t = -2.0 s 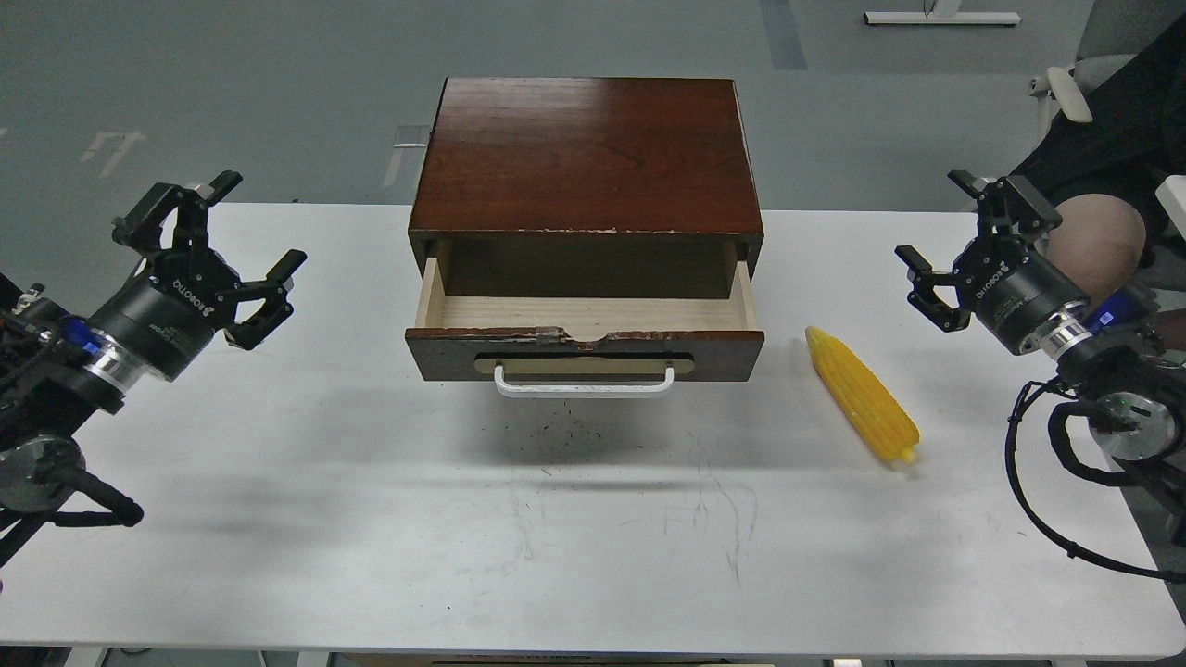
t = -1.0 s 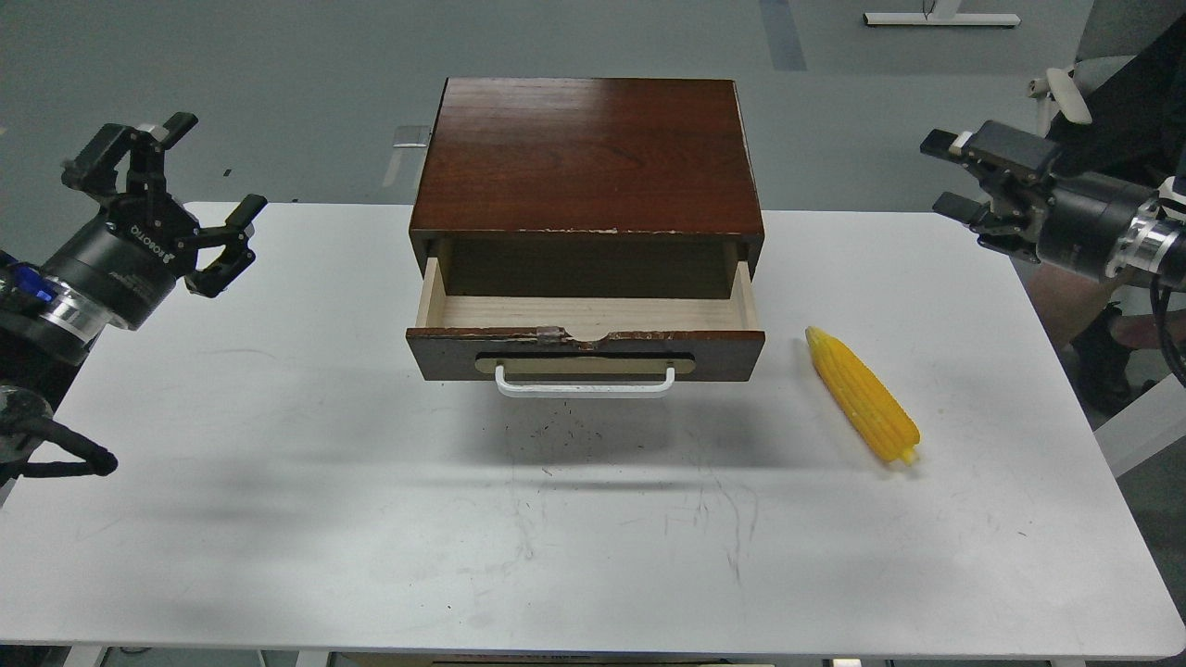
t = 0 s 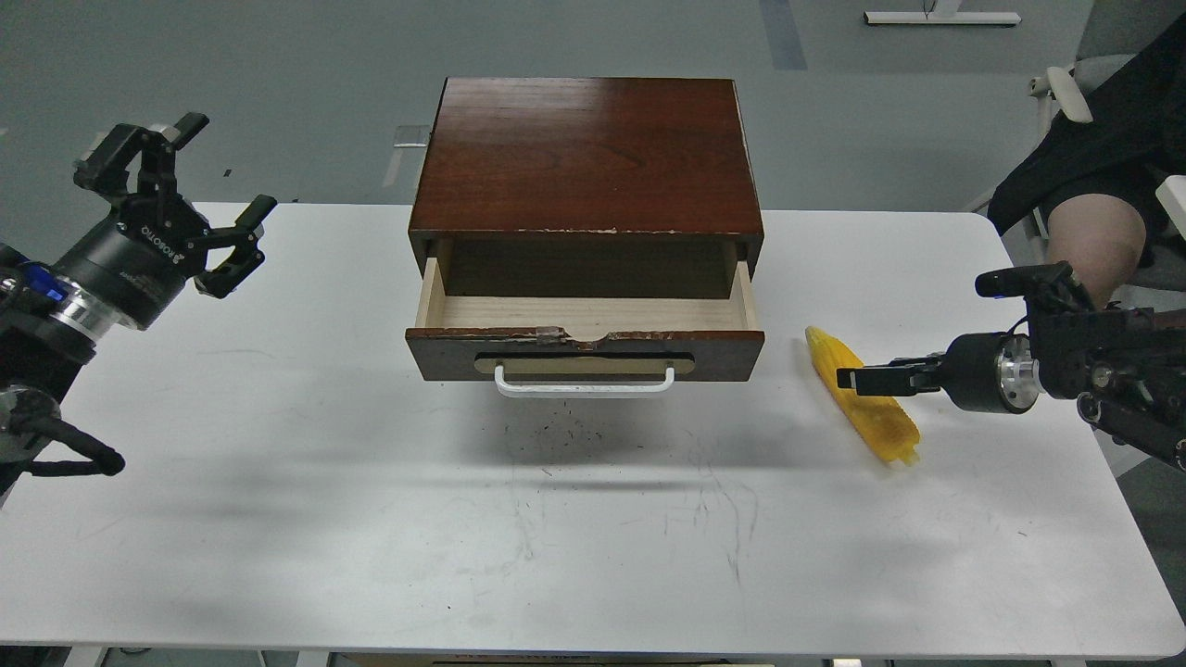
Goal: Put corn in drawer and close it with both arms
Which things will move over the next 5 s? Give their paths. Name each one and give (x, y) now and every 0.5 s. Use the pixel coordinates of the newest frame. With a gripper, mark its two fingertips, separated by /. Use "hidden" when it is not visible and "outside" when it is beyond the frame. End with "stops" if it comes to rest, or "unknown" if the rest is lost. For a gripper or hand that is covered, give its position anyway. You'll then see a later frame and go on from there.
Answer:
yellow corn cob: (864, 395) (864, 388) (861, 284) (723, 128) (610, 242) (579, 286) (603, 298) stops
robot's left gripper: (196, 115)/(264, 190) (196, 115)/(264, 190) (193, 113)/(260, 189) (193, 113)/(260, 189) (191, 113)/(259, 188) (194, 114)/(261, 190) (191, 113)/(259, 189) (182, 90)/(251, 168) (296, 32)/(347, 119) (639, 315)/(611, 284) (647, 490)/(647, 490)
robot's right gripper: (846, 379)/(899, 372) (865, 399)/(872, 398) (878, 270)/(880, 270) (728, 141)/(731, 139) (634, 244)/(636, 238) (601, 299)/(606, 272) (608, 318)/(624, 245) (580, 114)/(638, 83) (871, 75)/(868, 142) (974, 173)/(953, 239) (972, 212)/(954, 276)

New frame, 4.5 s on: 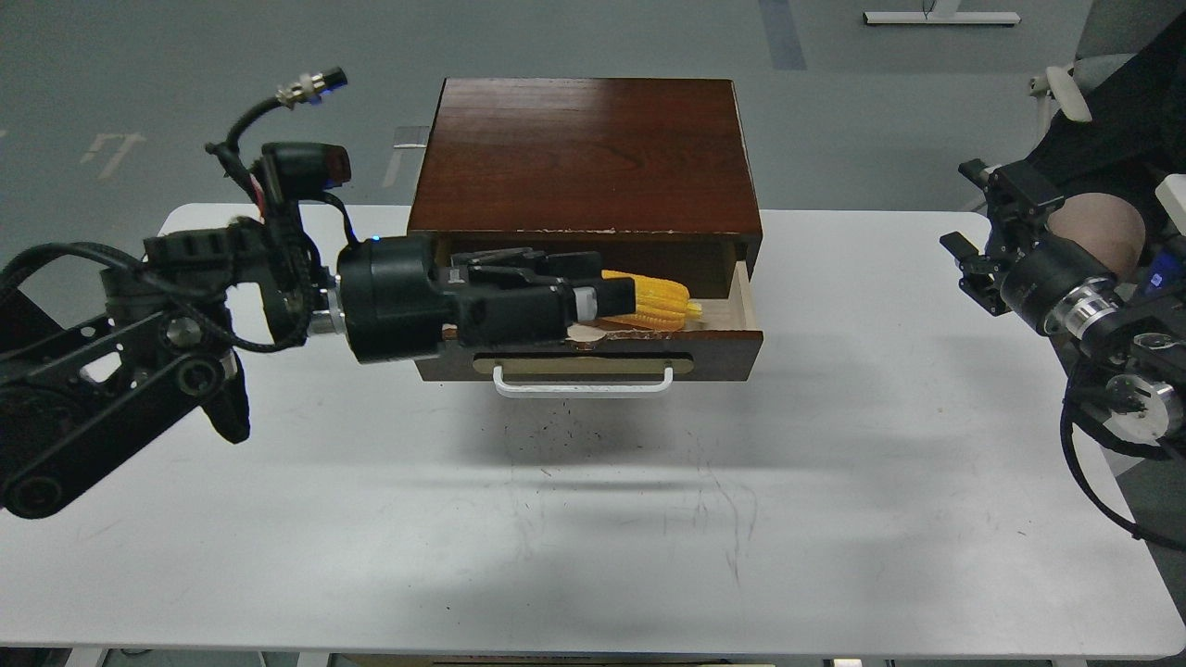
yellow corn cob: (610, 298) (610, 298) (610, 298) (610, 298) (609, 297) (606, 283) (604, 271) (604, 271) (604, 270) (604, 252) (604, 243)
wooden drawer with white handle: (584, 315) (584, 315) (584, 315) (584, 315) (583, 314) (582, 300) (582, 289) (582, 289) (582, 288) (584, 270) (584, 260)
robot's left gripper: (642, 321)/(613, 288) (645, 491)/(645, 491) (599, 420)/(599, 420) (578, 413)/(578, 413) (570, 401)/(570, 401) (554, 372)/(554, 372) (545, 363)/(545, 363) (550, 375)/(550, 375) (541, 368)/(541, 368) (531, 348)/(531, 348) (528, 335)/(528, 335)
robot's right gripper: (974, 174)/(954, 241) (972, 212)/(954, 276) (973, 215)/(954, 279) (971, 219)/(953, 283) (969, 228)/(951, 292) (970, 231)/(953, 295) (971, 232)/(954, 296) (972, 236)/(955, 299) (971, 239)/(954, 303) stops

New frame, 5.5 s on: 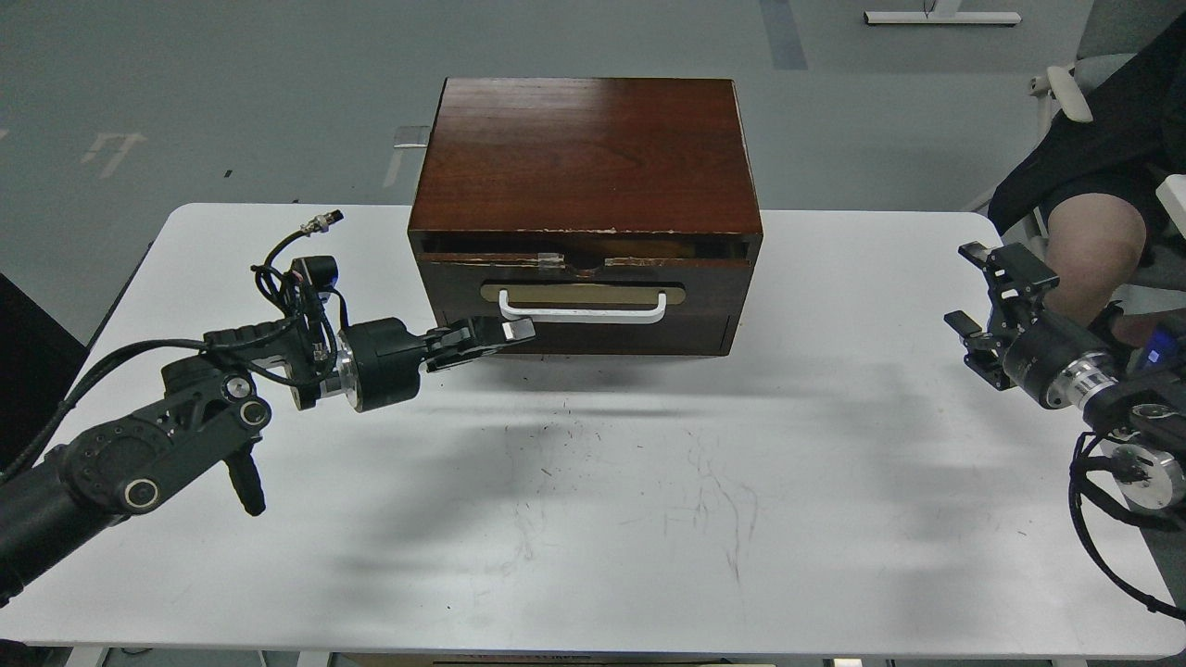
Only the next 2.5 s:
robot's left gripper: (534, 326)/(534, 326) (530, 317)/(530, 317) (526, 310)/(526, 310) (528, 307)/(528, 307) (498, 265)/(490, 312) (320, 195)/(367, 265)
robot's right gripper: (973, 251)/(957, 314) (975, 254)/(959, 317) (975, 255)/(959, 318) (976, 255)/(959, 317) (984, 234)/(962, 298) (942, 218)/(914, 282)

